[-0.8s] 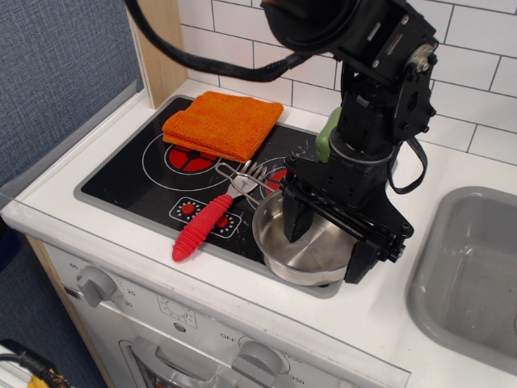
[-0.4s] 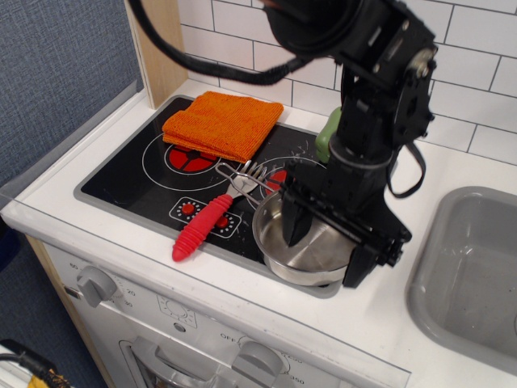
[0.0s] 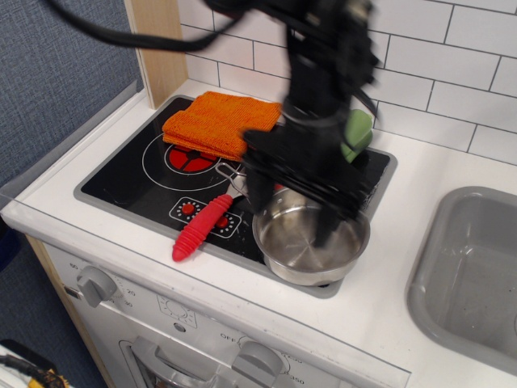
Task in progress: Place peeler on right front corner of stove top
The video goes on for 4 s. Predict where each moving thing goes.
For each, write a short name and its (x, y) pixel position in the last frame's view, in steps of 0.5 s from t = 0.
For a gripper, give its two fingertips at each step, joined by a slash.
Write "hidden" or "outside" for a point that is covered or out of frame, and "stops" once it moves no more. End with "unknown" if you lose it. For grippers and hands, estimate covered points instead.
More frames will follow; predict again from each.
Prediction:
red-handled fork: (216, 211) (216, 211) (216, 211) (216, 211) (212, 208) (193, 202) (161, 193) (135, 178) (131, 176)
black robot gripper: (258, 210)/(318, 246) (184, 213)/(242, 244) (144, 220)/(198, 247) (156, 232)/(200, 254) (165, 235)/(196, 251) (148, 231)/(176, 244) (118, 223)/(145, 234) (92, 205)/(118, 216) (87, 201)/(118, 214)

